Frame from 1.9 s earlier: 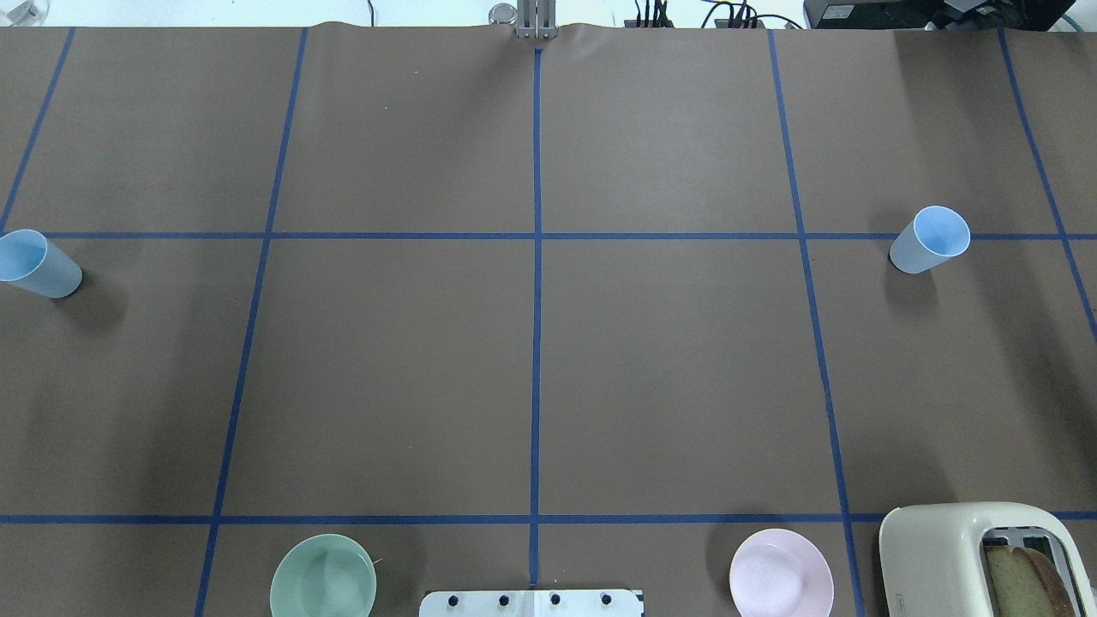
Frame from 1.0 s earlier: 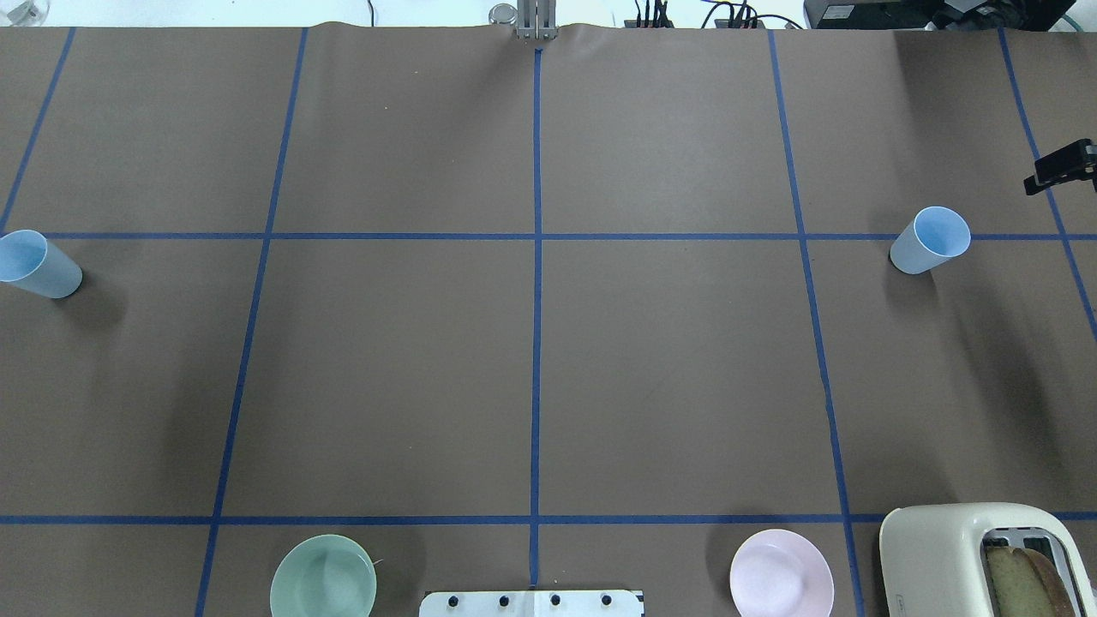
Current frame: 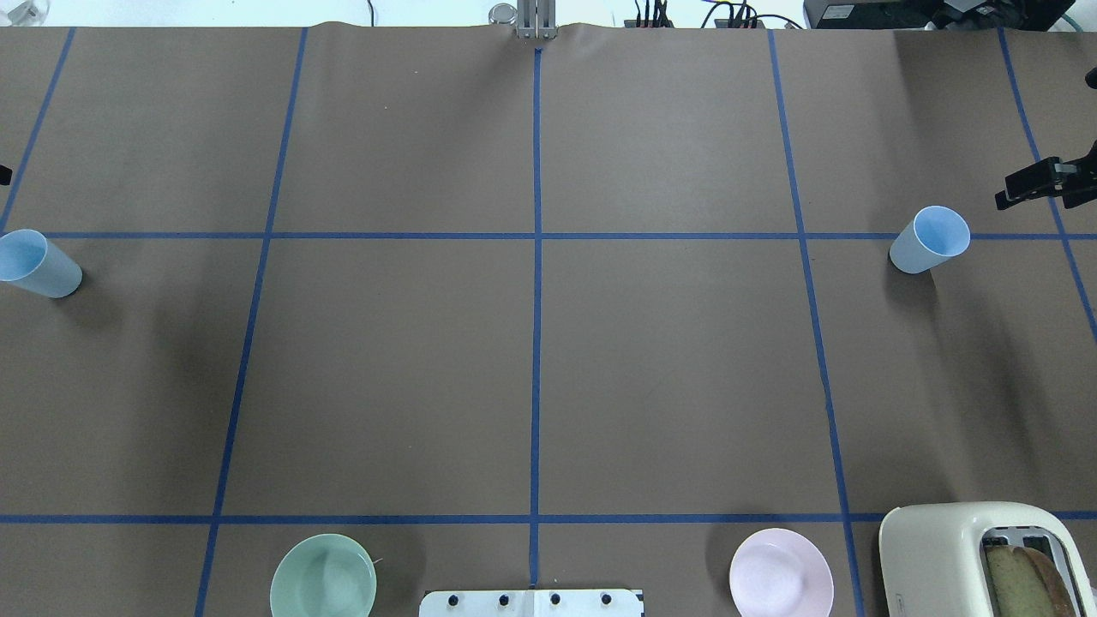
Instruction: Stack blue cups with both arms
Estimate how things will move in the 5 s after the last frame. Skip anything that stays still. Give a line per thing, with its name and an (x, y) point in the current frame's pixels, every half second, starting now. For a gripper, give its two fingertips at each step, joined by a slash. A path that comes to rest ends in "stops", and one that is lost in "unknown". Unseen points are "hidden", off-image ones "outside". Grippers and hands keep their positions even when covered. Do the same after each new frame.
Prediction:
light blue cup: (39, 264) (39, 264) (39, 264) (39, 264) (39, 264) (39, 264) (42, 261) (53, 252) (68, 236) (103, 213) (179, 212)
robot's left gripper: outside/(5, 178) outside/(14, 208) outside/(16, 224) outside/(17, 242) outside/(20, 259) outside/(23, 263) (5, 261)/(17, 263) (19, 258)/(21, 258) (47, 232)/(49, 233) (74, 208)/(77, 208) (154, 214)/(157, 214)
robot's right gripper: (1002, 202)/(1064, 200) (1006, 214)/(1069, 212) (991, 223)/(1053, 220) (989, 223)/(1051, 220) (988, 223)/(1050, 220) (988, 222)/(1049, 219) (987, 222)/(1049, 219) (987, 223)/(1049, 220) (972, 220)/(1032, 217) (953, 210)/(1013, 207) (942, 216)/(1001, 212)

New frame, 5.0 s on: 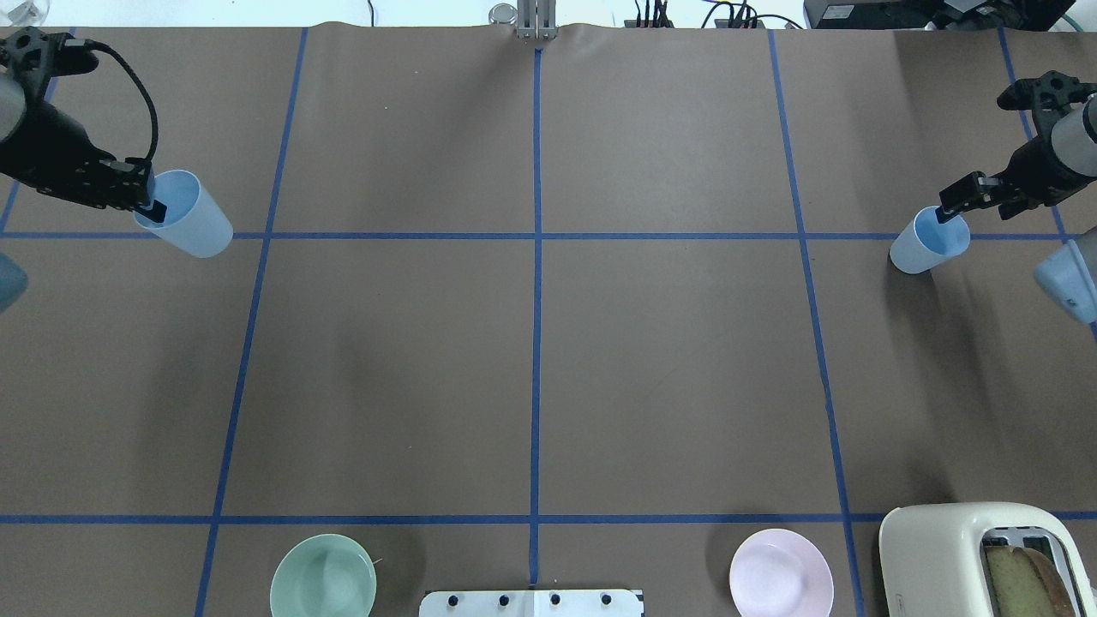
light blue cup: (185, 212) (240, 220) (287, 225) (313, 235) (356, 250) (433, 274) (494, 293) (524, 311) (532, 329) (537, 334) (540, 334)
light blue cup: (931, 240) (931, 240) (931, 240) (931, 240) (928, 235) (920, 199) (913, 144) (896, 96) (885, 69) (878, 59) (870, 49)
robot's left gripper: (160, 215)/(162, 215) (220, 223)/(222, 223) (263, 229)/(265, 228) (283, 238)/(285, 238) (332, 255)/(334, 254) (412, 281)/(414, 280) (475, 296)/(477, 296) (498, 313)/(500, 313) (506, 333)/(508, 333) (513, 342)/(518, 341) (497, 331)/(546, 325)
robot's right gripper: (942, 217)/(1000, 213) (941, 221)/(1000, 218) (941, 228)/(1000, 224) (938, 234)/(984, 231) (948, 229)/(953, 229) (949, 196)/(951, 196) (939, 139)/(941, 139) (921, 89)/(923, 90) (912, 65)/(915, 65) (910, 57)/(912, 57) (900, 46)/(902, 47)

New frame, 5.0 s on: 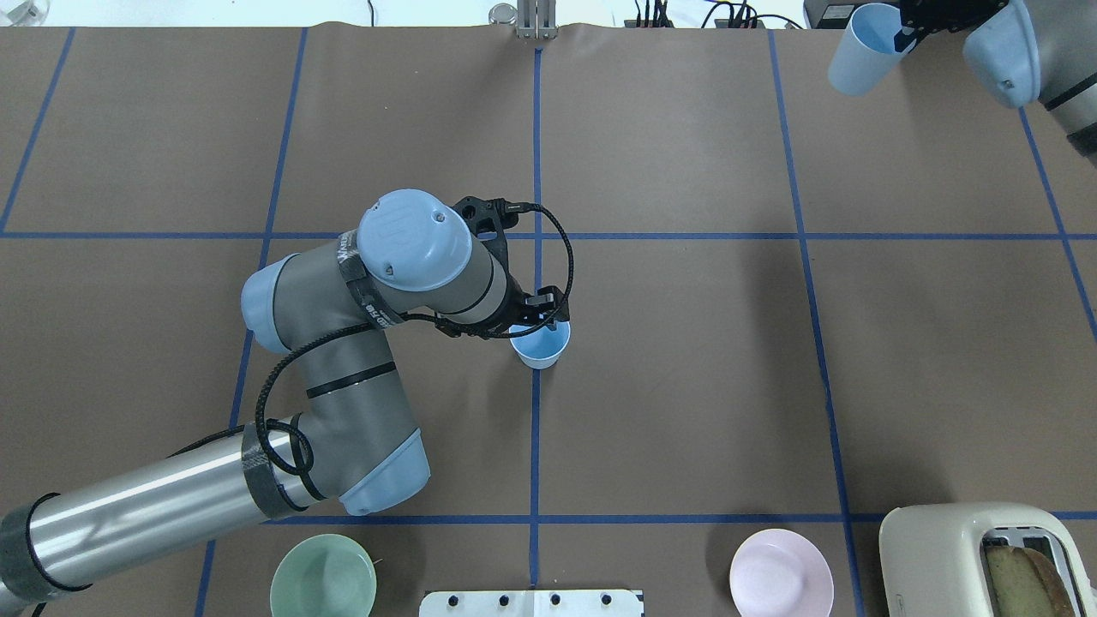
light blue cup: (869, 48) (821, 62) (729, 95) (668, 133) (628, 162) (580, 194) (546, 216) (534, 251) (538, 280) (540, 300) (540, 308)
robot's left gripper: (495, 329)/(547, 323) (434, 267)/(501, 256) (290, 178)/(356, 170) (142, 126)/(203, 122) (50, 120)/(110, 121) outside/(24, 124) outside outside stops
robot's right gripper: (899, 46)/(901, 46) (848, 64)/(851, 64) (758, 99)/(760, 100) (696, 139)/(699, 140) (657, 169)/(660, 170) (607, 201)/(610, 202) (574, 222)/(576, 223) (564, 258)/(566, 258) (569, 286)/(572, 286) (571, 309)/(573, 309) (571, 316)/(573, 316)

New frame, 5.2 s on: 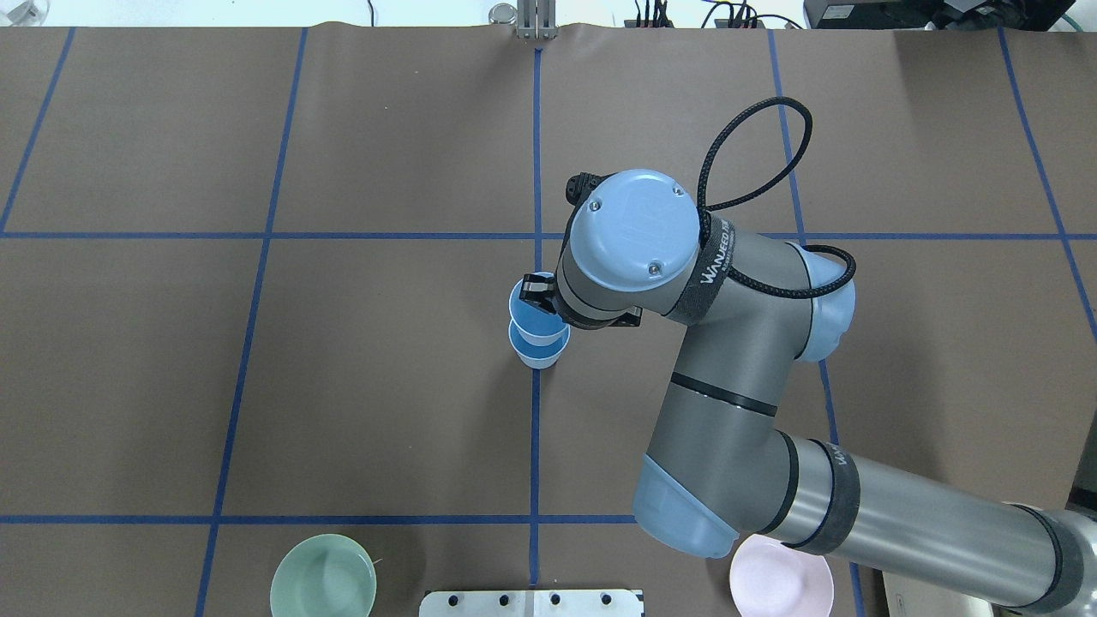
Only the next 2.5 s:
robot's right gripper: (571, 316)/(573, 316) (564, 313)/(579, 316) (551, 278)/(619, 290) (681, 160)/(757, 170) (908, 119)/(981, 114) outside

